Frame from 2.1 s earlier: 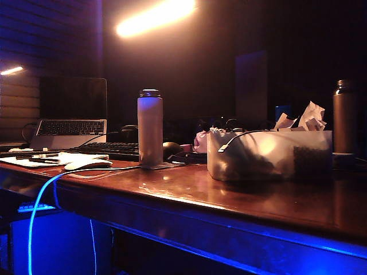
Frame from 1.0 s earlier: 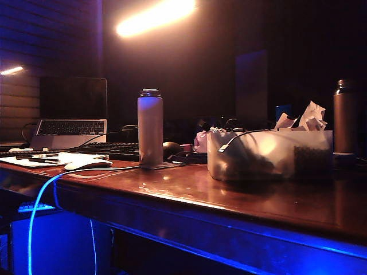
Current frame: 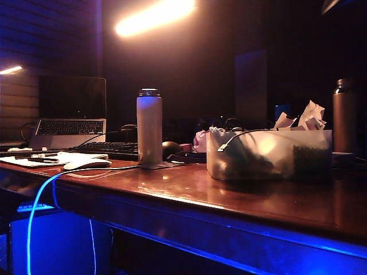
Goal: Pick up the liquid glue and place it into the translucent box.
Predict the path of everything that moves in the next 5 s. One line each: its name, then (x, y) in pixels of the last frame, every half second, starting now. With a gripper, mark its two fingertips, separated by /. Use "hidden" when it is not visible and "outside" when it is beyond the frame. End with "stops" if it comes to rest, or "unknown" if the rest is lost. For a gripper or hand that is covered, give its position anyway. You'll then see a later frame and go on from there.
robot's right gripper: (316, 21)/(317, 21) (276, 83)/(308, 84) (269, 104)/(298, 103) (268, 105)/(297, 103) (266, 108)/(295, 107) (266, 110)/(295, 108) (271, 110)/(289, 110) (273, 110)/(288, 110) (271, 110)/(289, 109) (266, 110)/(295, 108) (266, 108)/(294, 106)

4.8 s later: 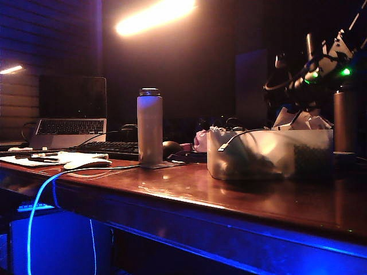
liquid glue bottle with blue cap: (283, 136) hidden hidden hidden (286, 118) (291, 69) (277, 49) (260, 72) (253, 106) (254, 117) hidden
robot's right gripper: (266, 104)/(294, 102) (266, 114)/(294, 112) (272, 115)/(287, 114) (274, 114)/(285, 114) (274, 89)/(286, 88) (281, 47)/(294, 46) (274, 0)/(285, 4) (250, 41)/(260, 47) (242, 90)/(253, 96) (237, 91)/(257, 103) (247, 62)/(270, 72)

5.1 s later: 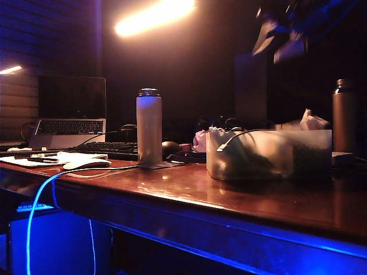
robot's left gripper: outside outside outside outside outside outside outside (117, 5)/(117, 5) (122, 20)/(122, 20) outside outside
robot's right gripper: (258, 52)/(273, 58) outside outside outside outside stops

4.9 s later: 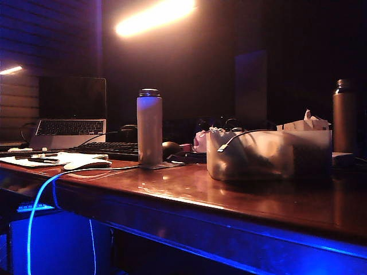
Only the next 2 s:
robot's left gripper: outside (38, 3)/(38, 3) outside outside outside

